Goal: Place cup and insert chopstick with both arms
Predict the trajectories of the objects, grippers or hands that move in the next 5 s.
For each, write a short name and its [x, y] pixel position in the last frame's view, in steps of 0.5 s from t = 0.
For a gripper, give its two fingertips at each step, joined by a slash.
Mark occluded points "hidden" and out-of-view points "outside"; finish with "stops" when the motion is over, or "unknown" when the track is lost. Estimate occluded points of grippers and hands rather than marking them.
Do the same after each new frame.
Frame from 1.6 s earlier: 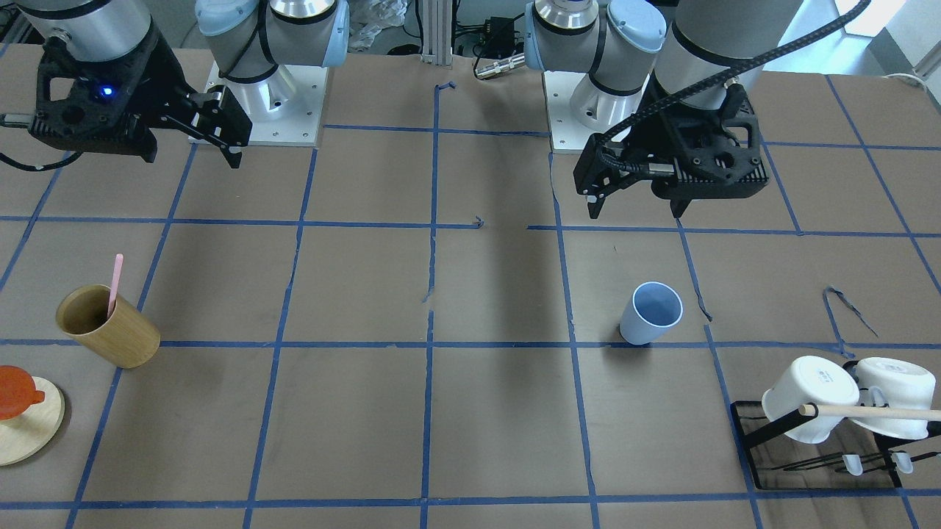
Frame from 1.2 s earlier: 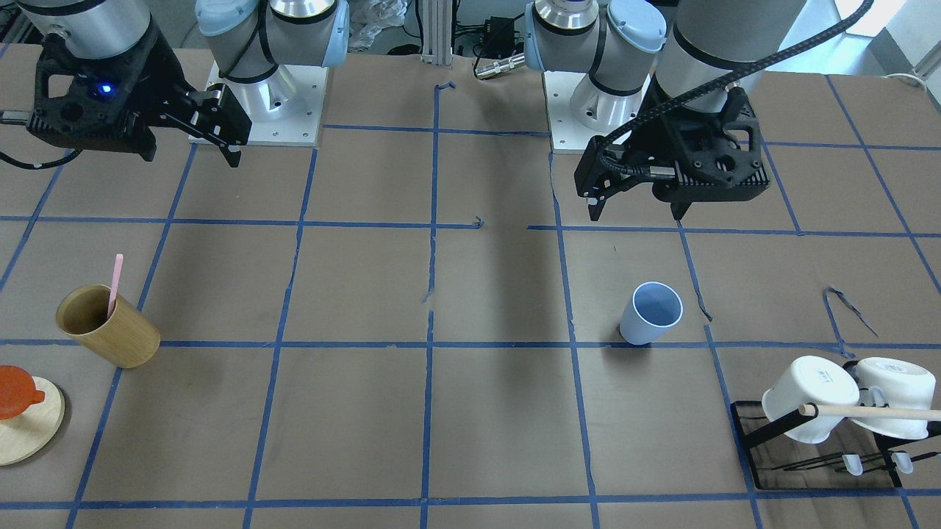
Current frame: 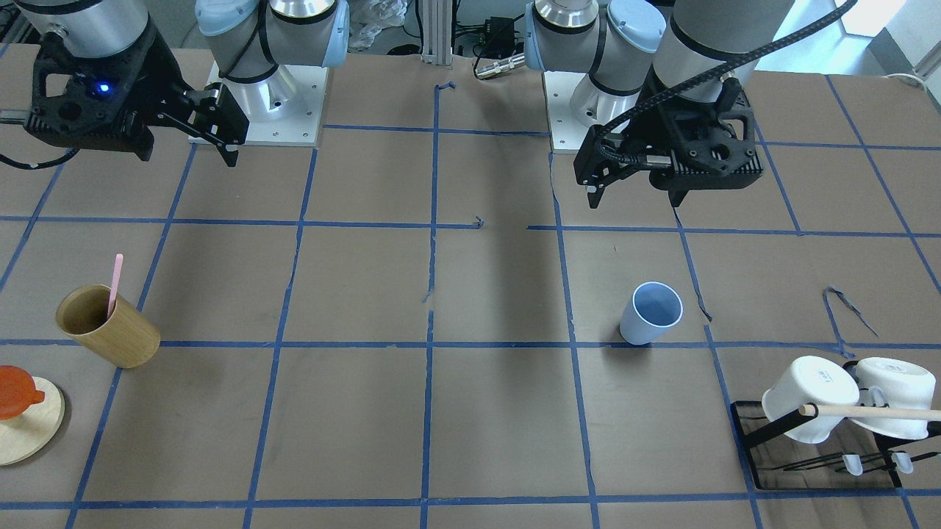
robot's left gripper: [669, 200]/[595, 203] [672, 201]/[598, 203] [672, 201]/[599, 202] [674, 205]/[600, 204] [674, 204]/[600, 203] [674, 197]/[599, 194] [679, 198]/[606, 196] [675, 198]/[603, 195] [674, 237]/[604, 232] [653, 309]/[594, 303] [650, 298]/[596, 294]
robot's right gripper: [230, 161]/[151, 155] [230, 161]/[151, 155] [232, 162]/[153, 156] [236, 162]/[158, 157] [235, 163]/[157, 157] [235, 166]/[157, 162] [239, 168]/[161, 166] [237, 169]/[160, 167] [235, 168]/[158, 165] [202, 181]/[120, 180] [121, 222]/[36, 229]

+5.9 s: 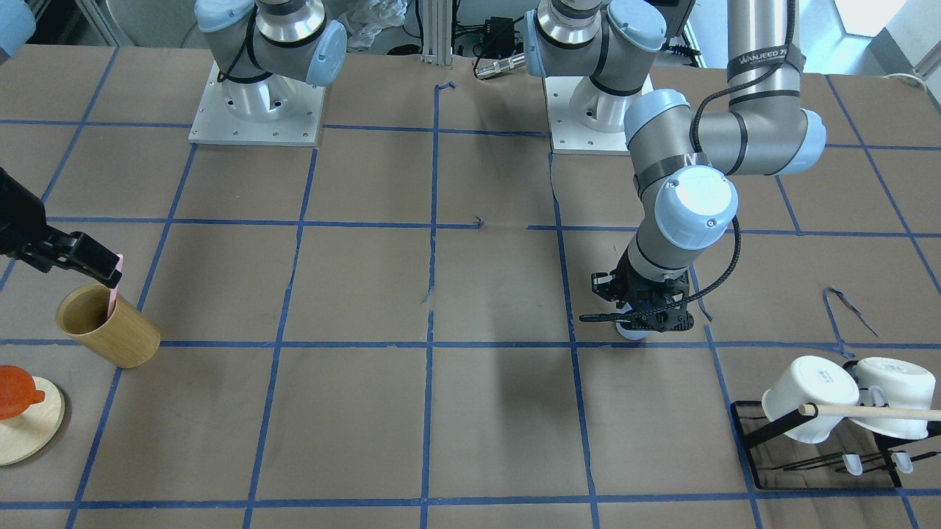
light blue cup: [645, 310] [568, 317] [490, 325] [439, 331] [428, 335] [421, 338] stops
pink chopstick: [112, 301] [112, 301] [112, 301] [112, 301] [112, 301] [109, 300] [100, 297] [92, 294] [77, 272] [54, 231] [117, 231]
robot's left gripper: [622, 302]/[619, 302] [555, 292]/[552, 293] [459, 309]/[456, 310] [412, 324]/[408, 325] [420, 320]/[390, 330] [450, 305]/[385, 312] [502, 216]/[430, 207] [560, 198]/[492, 191] [634, 205]/[563, 198] [651, 203]/[579, 197] [653, 203]/[582, 197]
robot's right gripper: [112, 280]/[50, 266] [126, 297]/[76, 271] [136, 289]/[101, 264] [142, 280]/[109, 253] [141, 277]/[113, 254] [135, 270]/[123, 260] [126, 265]/[122, 261] [115, 251]/[110, 247] [75, 218]/[71, 214] [50, 173]/[46, 168] [74, 144]/[70, 140]

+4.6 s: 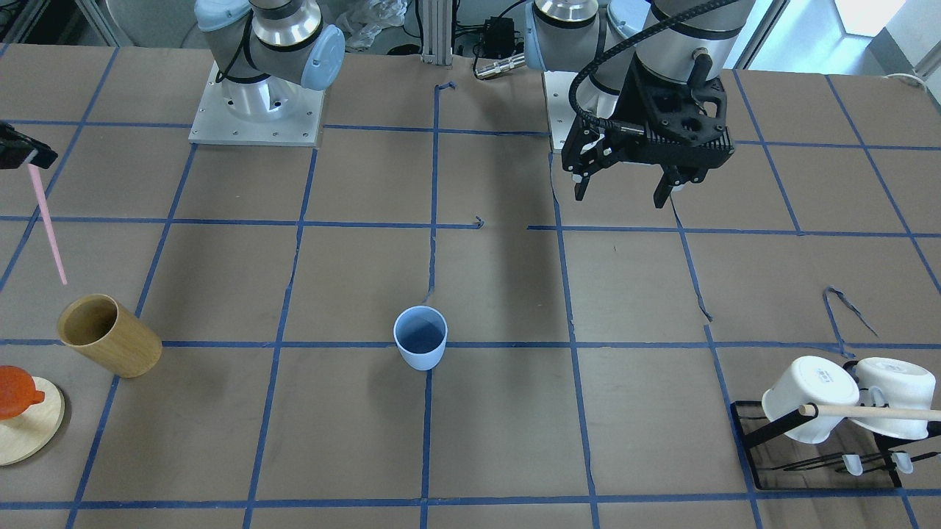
pink chopstick: [49, 222] [137, 234] [225, 245] [309, 257] [359, 267] [389, 279] [398, 296] [393, 313] [388, 326] stops
robot's right gripper: [50, 162]/[45, 158] [91, 145]/[87, 141] [189, 173]/[187, 169] [297, 204]/[296, 198] [370, 228]/[368, 222] [386, 240]/[385, 234] [397, 256]/[396, 250] [398, 268]/[394, 252] [379, 292]/[363, 237] [342, 260]/[312, 217] [286, 203]/[220, 192]

